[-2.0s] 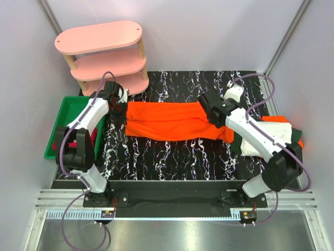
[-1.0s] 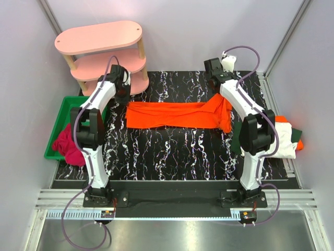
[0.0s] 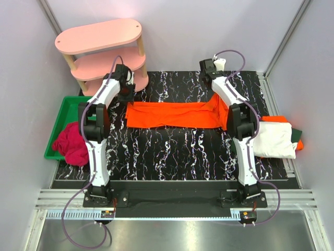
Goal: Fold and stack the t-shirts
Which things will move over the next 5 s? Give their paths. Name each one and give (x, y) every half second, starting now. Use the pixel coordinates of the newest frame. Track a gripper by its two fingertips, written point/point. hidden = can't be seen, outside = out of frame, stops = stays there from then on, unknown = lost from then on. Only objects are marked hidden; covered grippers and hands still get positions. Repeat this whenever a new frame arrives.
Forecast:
orange t-shirt: (181, 114) (180, 114) (180, 115) (180, 115) (175, 126) (172, 137) stops
left gripper: (128, 104)/(130, 102) (127, 103)/(134, 103) (131, 117)/(142, 119) (132, 120)/(142, 122) (127, 135)/(135, 137) (125, 139)/(133, 141) (133, 134)/(140, 136) (136, 133)/(142, 134) stops
right gripper: (213, 92)/(216, 92) (210, 92)/(216, 93) (196, 116)/(210, 119) (194, 118)/(209, 122) (190, 129)/(205, 133) (189, 141)/(206, 145) (191, 135)/(209, 139) (193, 134)/(211, 139) (197, 139)/(210, 146) (201, 138)/(212, 143) (200, 137)/(210, 143)

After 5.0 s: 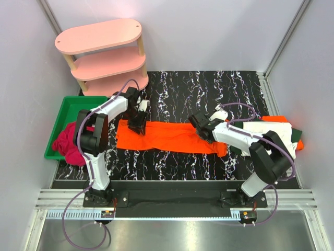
left gripper: (138, 134)/(144, 135) (138, 134)/(144, 135) (138, 134)/(144, 135) (138, 134)/(144, 135) (138, 134)/(144, 135) (138, 134)/(144, 135) (135, 133)/(141, 134) (133, 127)/(138, 128) (130, 118)/(136, 119) (130, 114)/(136, 115) (131, 113)/(137, 115)
right gripper: (200, 138)/(210, 143) (201, 137)/(209, 142) (200, 131)/(207, 135) (199, 120)/(203, 122) (206, 123)/(213, 127) (208, 139)/(219, 144) (215, 150)/(225, 155) (212, 156)/(222, 161) (203, 159)/(215, 163) (201, 166)/(215, 171) (200, 169)/(214, 173)

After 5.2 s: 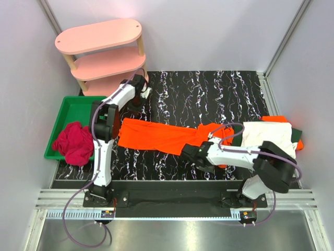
orange t-shirt: (176, 141) (176, 140) (175, 134) (171, 128) (174, 125) (175, 125) (176, 125) stops
left gripper: (131, 113)/(138, 115) (128, 128)/(133, 129) (128, 135)/(134, 135) (139, 143)/(143, 141) (157, 150)/(161, 148) (162, 145)/(166, 144) (154, 124)/(160, 123) (154, 119)/(158, 121) (155, 120)/(160, 121) (151, 122)/(157, 124) (140, 124)/(147, 127)
right gripper: (199, 168)/(212, 172) (200, 153)/(209, 156) (200, 131)/(208, 134) (193, 112)/(201, 114) (188, 100)/(195, 102) (186, 95)/(193, 98) (187, 94)/(196, 97) (177, 132)/(190, 132) (178, 138)/(192, 139) (179, 141)/(192, 143) (181, 130)/(193, 134)

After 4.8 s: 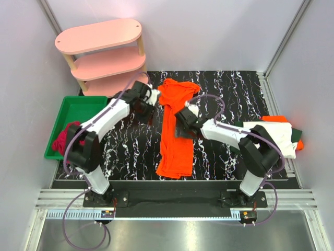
left gripper: (143, 123)/(151, 125) (133, 124)/(136, 131) (127, 125)/(127, 135) (126, 123)/(127, 133) (127, 119)/(132, 125) (128, 116)/(136, 118) (137, 126)/(141, 134) (146, 148)/(150, 156) (158, 164)/(166, 166) (162, 170)/(172, 170) (161, 173)/(170, 172)
right gripper: (176, 136)/(191, 138) (192, 116)/(197, 125) (206, 104)/(205, 117) (210, 106)/(209, 120) (210, 112)/(210, 126) (210, 118)/(210, 132) (206, 122)/(207, 136) (199, 133)/(200, 146) (195, 149)/(193, 159) (192, 158)/(190, 167) (190, 162)/(188, 169)

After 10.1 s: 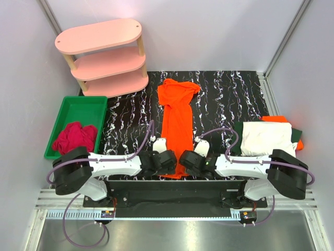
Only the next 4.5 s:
orange t-shirt: (177, 127) (177, 127) (177, 128) (177, 128) (177, 128) (177, 130) (177, 133) (177, 127) (177, 122) (177, 118)
left gripper: (165, 175)/(174, 173) (166, 175)/(175, 173) (164, 175)/(174, 173) (162, 175)/(167, 174) (162, 175)/(165, 175) (164, 179)/(167, 178) (170, 183)/(172, 183) (170, 168)/(172, 167) (170, 148)/(172, 148) (170, 131)/(172, 130)
right gripper: (185, 168)/(186, 174) (186, 170)/(187, 175) (186, 171)/(186, 175) (185, 172)/(186, 175) (185, 172)/(186, 175) (189, 175)/(190, 177) (194, 175)/(195, 177) (191, 163)/(193, 165) (190, 145)/(191, 146) (188, 128)/(190, 129)

